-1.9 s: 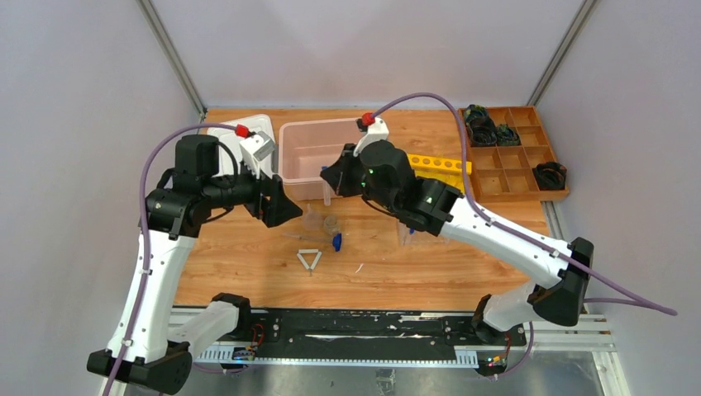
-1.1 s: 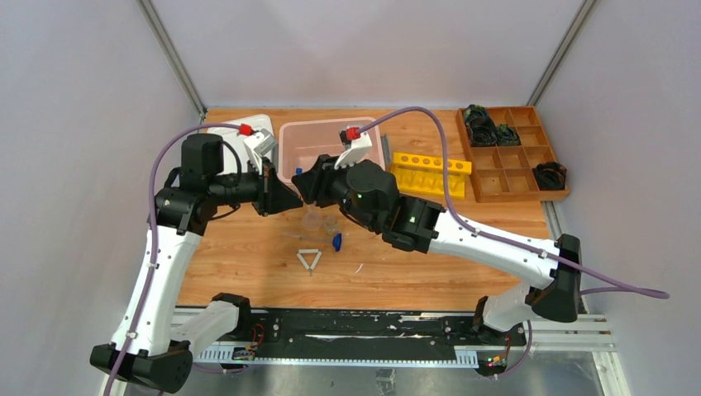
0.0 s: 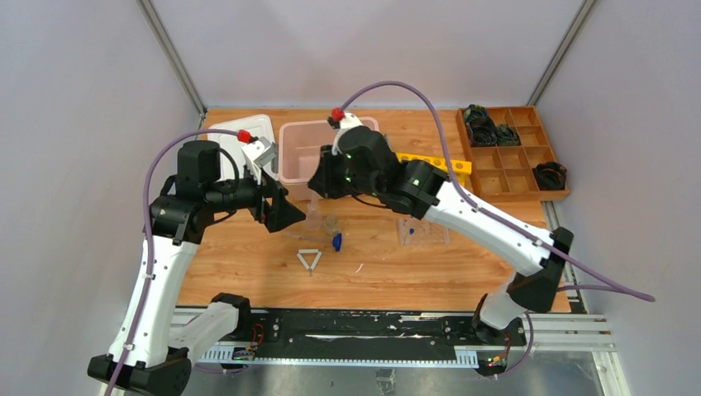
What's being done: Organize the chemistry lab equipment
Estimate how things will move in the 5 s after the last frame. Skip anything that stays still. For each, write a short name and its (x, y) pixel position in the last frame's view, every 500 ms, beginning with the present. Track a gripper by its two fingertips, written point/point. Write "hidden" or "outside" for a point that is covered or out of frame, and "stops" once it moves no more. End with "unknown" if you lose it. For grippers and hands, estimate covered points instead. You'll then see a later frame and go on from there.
blue-capped test tube: (314, 199) hidden hidden hidden hidden (436, 229) (436, 229) (436, 229) (436, 229) (436, 229) hidden
robot's left gripper: (288, 192)/(306, 214) (277, 188)/(300, 209) (273, 188)/(297, 208) (274, 190)/(297, 211) (274, 190)/(297, 211) (271, 189)/(295, 209) (268, 189)/(294, 208) (262, 194)/(288, 212) stops
robot's right gripper: (311, 183)/(314, 182) (442, 209)/(445, 209) (448, 217)/(451, 217) (437, 213)/(440, 213) (438, 219)/(441, 219) (427, 212)/(447, 214) (372, 189)/(390, 187) (321, 224)/(335, 217) (325, 230)/(341, 221) (326, 223)/(335, 219) (325, 204)/(334, 199)

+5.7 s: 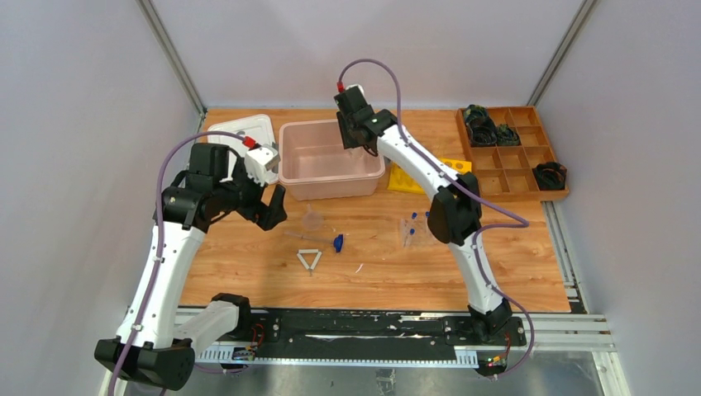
graduated cylinder with blue base: (317, 238) (317, 238) (317, 238) (317, 238) (317, 238) (318, 241) (313, 225) (308, 199) (307, 138) (325, 166) hidden
robot's left gripper: (262, 196)/(287, 215) (262, 197)/(286, 217) (260, 196)/(285, 217) (256, 196)/(282, 216) (250, 196)/(277, 214) (250, 195)/(276, 214) (250, 193)/(277, 212) (247, 185)/(275, 204) (249, 185)/(276, 204) stops
robot's right gripper: (349, 142)/(359, 139) (348, 149)/(358, 147) (338, 143)/(360, 138) (318, 211)/(337, 196) (319, 249)/(330, 234) (323, 250)/(328, 243) (323, 248)/(325, 244) (320, 198)/(322, 193) (313, 148)/(317, 146) (311, 162)/(315, 161) (312, 186)/(318, 185)

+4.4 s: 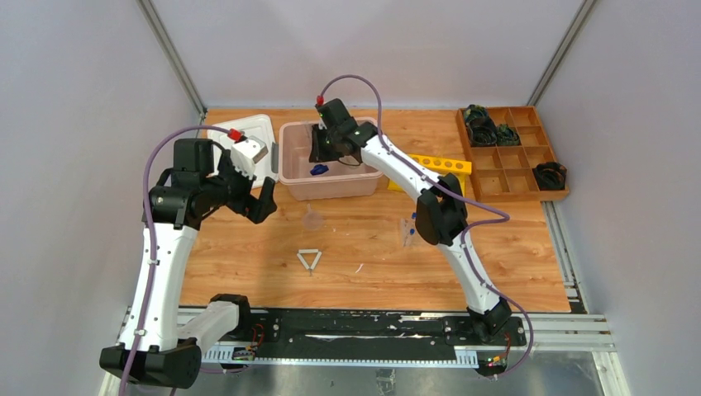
graduated cylinder with blue base: (325, 166) hidden hidden hidden (332, 152) (332, 152) (332, 152) (332, 152) (332, 152) hidden (332, 152)
clear plastic funnel: (312, 219) (312, 219) (312, 219) hidden hidden (312, 221) (312, 209) (310, 177) (309, 171) hidden (309, 172)
robot's left gripper: (249, 187)/(277, 206) (251, 190)/(277, 208) (250, 190)/(277, 208) (248, 190)/(276, 208) (241, 189)/(270, 205) (241, 189)/(270, 205) (242, 189)/(271, 205) (243, 189)/(271, 205) (244, 190)/(272, 206) (244, 190)/(272, 206) (235, 191)/(264, 205)
robot's right gripper: (313, 160)/(317, 160) (313, 184)/(317, 184) (306, 168)/(324, 165) (302, 208)/(318, 198) (305, 220)/(318, 211) (304, 205)/(305, 205) (301, 187)/(301, 187) (318, 145)/(318, 145) (308, 141)/(329, 144) (297, 199)/(315, 189) (297, 263)/(308, 251)

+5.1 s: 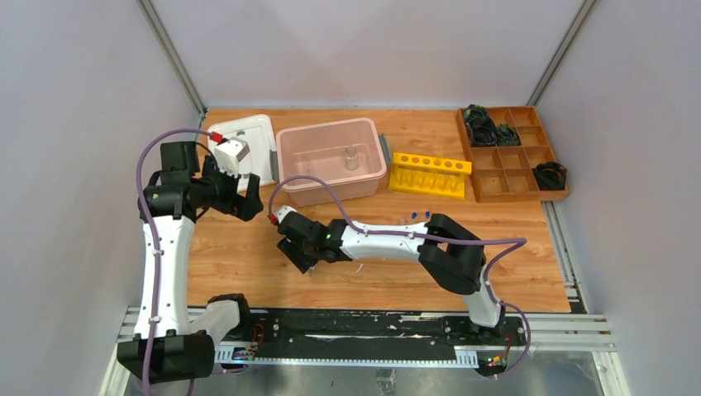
pink plastic bin: (331, 161) (331, 161) (331, 161) (331, 161) (331, 161) (331, 162) (334, 168) (333, 175) (331, 185) (331, 190) (333, 190)
white bin lid: (242, 152) (242, 152) (242, 152) (242, 152) (242, 152) (242, 152) (241, 154) (237, 162) (232, 161) (241, 150) (282, 146)
white clay triangle: (310, 259) (310, 259) (303, 203) (315, 172) (327, 171) (334, 173) hidden hidden hidden (333, 205) hidden
clear plastic funnel: (309, 172) (309, 172) hidden hidden hidden (310, 173) (313, 178) (312, 186) hidden hidden (312, 207)
robot's left gripper: (234, 192)/(263, 206) (231, 194)/(260, 207) (228, 194)/(256, 208) (230, 193)/(251, 213) (237, 182)/(251, 199) (240, 187)/(247, 199) (239, 187)/(245, 201) (236, 196)/(236, 197) (227, 205)/(227, 206) (225, 178)/(226, 179) (263, 190)/(263, 191)
robot's right gripper: (298, 264)/(308, 253) (302, 261)/(303, 260) (299, 200)/(299, 200) (327, 135)/(327, 135) (324, 159)/(341, 156) (325, 176)/(335, 173) (329, 187)/(335, 185) (324, 195)/(327, 194) (309, 221)/(312, 220) (305, 196)/(319, 186) (320, 216)/(321, 175)

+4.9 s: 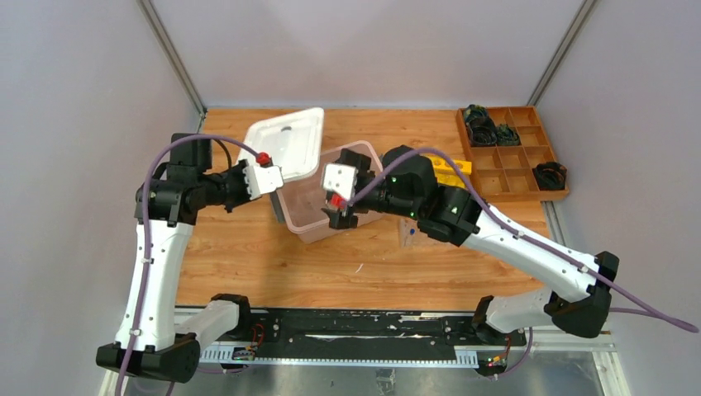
white bin lid: (282, 145) (286, 150) (286, 157) (292, 141) (335, 110) (349, 154) (340, 163) (333, 173) (332, 181) (337, 189) (340, 195)
robot's left gripper: (258, 187)/(259, 188) (266, 198)/(266, 199) (263, 201)/(263, 203) (249, 153)/(265, 193) (239, 147)/(270, 175) (242, 163)/(271, 187) (249, 174)/(276, 197) (254, 188)/(279, 209) (257, 183)/(282, 204) stops
robot's right gripper: (321, 207)/(328, 166) (310, 218)/(301, 184) (301, 188)/(300, 184) (305, 167)/(306, 162) (359, 124)/(363, 121) (380, 147)/(382, 149) (374, 154)/(375, 157) (371, 164)/(372, 166) (371, 172)/(372, 174) (374, 176)/(383, 184) (384, 175)/(404, 183)

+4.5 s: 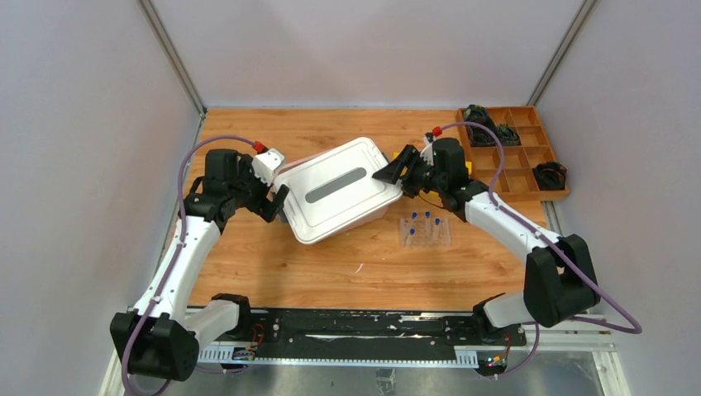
pink plastic bin: (333, 190) (334, 189) (335, 189) (335, 188) (336, 188) (338, 188) (338, 190) (335, 194) (333, 199) (327, 205) (321, 210)
white bin lid: (337, 189) (341, 195) (344, 201) (346, 203) (345, 200) (344, 196) (342, 192) (338, 192) (333, 191) (326, 198) (320, 203)
robot's left gripper: (258, 184)/(283, 205) (260, 185)/(285, 205) (268, 188)/(292, 207) (268, 190)/(292, 209) (267, 185)/(291, 202) (264, 177)/(290, 193) (260, 170)/(287, 186) (258, 168)/(286, 183) (251, 164)/(279, 178) (245, 162)/(274, 175) (243, 161)/(273, 176)
robot's right gripper: (374, 175)/(385, 184) (384, 175)/(404, 183) (382, 174)/(402, 182) (380, 158)/(402, 158) (375, 167)/(392, 162) (374, 158)/(386, 154) (367, 147)/(378, 145) (360, 141)/(371, 138) (365, 157)/(377, 156) (359, 173)/(377, 172) (376, 188)/(402, 190)

